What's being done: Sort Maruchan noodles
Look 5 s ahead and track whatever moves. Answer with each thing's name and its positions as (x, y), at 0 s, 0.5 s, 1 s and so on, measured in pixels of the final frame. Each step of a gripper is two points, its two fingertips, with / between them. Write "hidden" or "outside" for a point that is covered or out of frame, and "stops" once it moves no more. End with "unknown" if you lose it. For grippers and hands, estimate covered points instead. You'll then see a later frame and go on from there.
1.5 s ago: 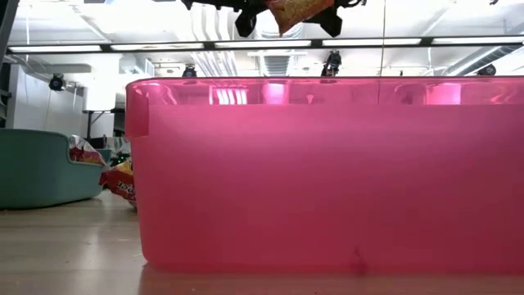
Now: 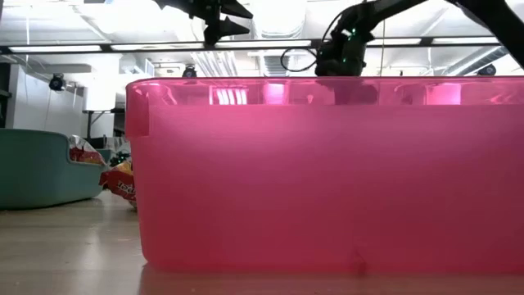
robot's left gripper: (247, 29)/(250, 16) (247, 30)/(250, 18) (247, 31)/(250, 18) (247, 31)/(250, 18) (244, 40)/(247, 27) (240, 101)/(245, 92) (229, 159)/(239, 154) (223, 174)/(232, 172) (225, 180)/(230, 178) (227, 160)/(227, 160) (245, 94)/(245, 94)
robot's right gripper: (341, 115)/(341, 115) (336, 137)/(337, 137) (338, 153)/(340, 154) (347, 152)/(358, 154) (350, 122)/(362, 126) (355, 70)/(366, 77) (359, 53)/(370, 61) (356, 54)/(367, 63) (354, 56)/(365, 64) (354, 56)/(365, 64) (336, 48)/(344, 61)

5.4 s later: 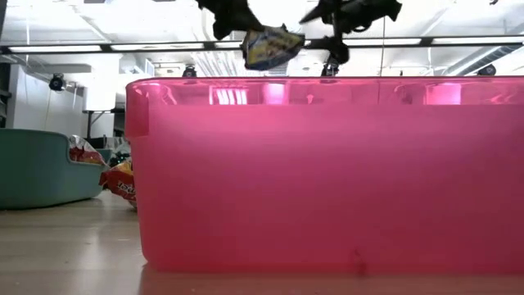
blue and yellow ramen packet: (271, 48) (275, 40) (282, 30) (278, 30) (285, 29) (305, 12) (355, 5) (397, 36) (430, 89) (458, 120) (460, 125)
robot's left gripper: (261, 30)/(261, 30) (268, 19)/(268, 19) (274, 7)/(274, 7) (274, 7)/(274, 7) (267, 17)/(269, 12) outside outside outside outside outside outside
robot's right gripper: (299, 22)/(303, 44) (289, 18)/(292, 42) (287, 16)/(290, 39) (285, 16)/(287, 31) (290, 14)/(290, 15) outside outside outside (385, 9)/(387, 11) (431, 92)/(447, 98) (440, 55)/(473, 70)

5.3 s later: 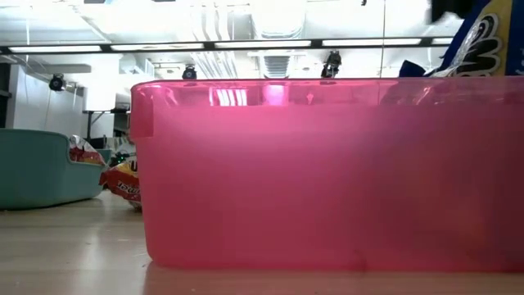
red ramen packet: hidden hidden hidden hidden hidden hidden hidden (223, 64) (169, 44) (115, 67) (100, 91)
robot's left gripper: outside (226, 7)/outside (192, 122)/(197, 120) (175, 158)/(186, 159) (170, 181)/(186, 184) (167, 189)/(171, 190) (188, 136)/(189, 136) (213, 44)/(213, 44) (166, 21)/(166, 21) (122, 47)/(122, 47) (63, 74)/(64, 74)
robot's right gripper: outside/(429, 22) (320, 34)/(331, 46) (327, 64)/(335, 71) (330, 74)/(338, 81) (324, 91)/(332, 98) (321, 99)/(329, 106) (320, 99)/(328, 105) (279, 49)/(280, 60) (276, 43)/(276, 56) (278, 48)/(279, 61) (273, 65)/(274, 78)

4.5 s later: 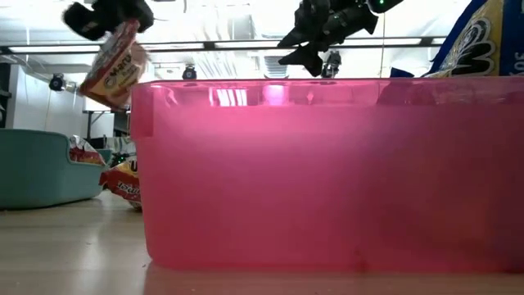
red ramen packet: (115, 67) (100, 91) (84, 114) (71, 133) stops
robot's left gripper: (122, 47)/(122, 47) (63, 74)/(64, 74) (41, 93)/(43, 93) (35, 90)/(46, 89) (128, 90)/(135, 87) (61, 107)/(64, 108) (180, 62)/(182, 60) (203, 124)/(204, 123) (192, 173)/(194, 173) (210, 178)/(213, 177) (205, 136)/(206, 134)
robot's right gripper: (278, 48)/(279, 61) (273, 65)/(274, 78) (271, 66)/(274, 80) (271, 66)/(274, 80) (272, 66)/(274, 80) (274, 69)/(276, 82) (277, 67)/(281, 83) (317, 32)/(320, 53) (329, 11)/(332, 32) (325, 27)/(330, 45) (308, 79)/(320, 94)

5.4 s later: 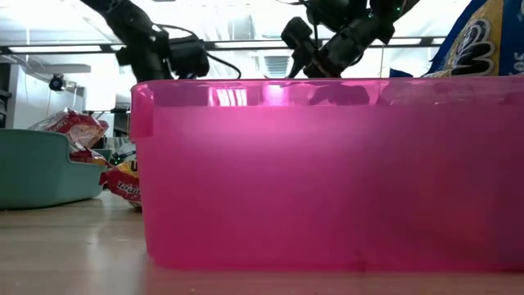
robot's left gripper: (181, 159)/(181, 158) (182, 174)/(182, 173) (192, 154)/(191, 152) (177, 165)/(175, 165) (167, 180)/(166, 180) (172, 183)/(172, 182) (171, 195)/(170, 194) (172, 195)/(172, 194) (173, 195)/(172, 193) (182, 155)/(182, 154) (210, 67)/(210, 65)
robot's right gripper: (281, 92)/(296, 109) (284, 117)/(300, 133) (279, 111)/(295, 128) (249, 140)/(265, 157) (241, 162)/(260, 176) (241, 170)/(259, 184) (229, 184)/(247, 199) (206, 164)/(220, 182) (210, 168)/(218, 179) (223, 140)/(224, 141) (248, 35)/(248, 36)

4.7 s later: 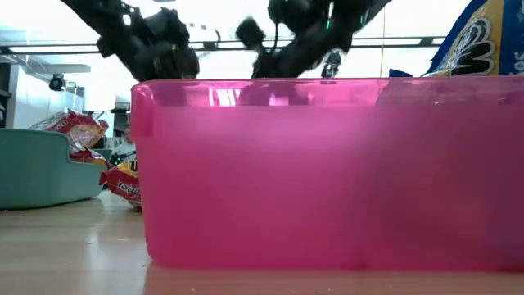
blue and yellow ramen packet: (455, 127) (455, 127) (455, 127) (455, 127) (458, 127) (469, 127) stops
blue and yellow ramen packet: hidden (211, 2) (271, 5) (338, 16) (370, 55) (399, 90) (390, 108) (377, 116) (378, 128) (382, 138) (382, 138)
translucent pink plastic bin: (332, 174) (332, 174) (332, 174) (332, 174) (333, 174) (336, 173) (343, 173) stops
robot's left gripper: (193, 123)/(192, 121) (211, 41)/(211, 39) outside outside outside outside outside outside outside outside outside
robot's right gripper: (236, 105)/(236, 106) outside outside outside (340, 18)/(341, 18) (364, 53)/(365, 54) (330, 103)/(341, 106) (294, 67)/(335, 83) outside/(312, 5) outside outside

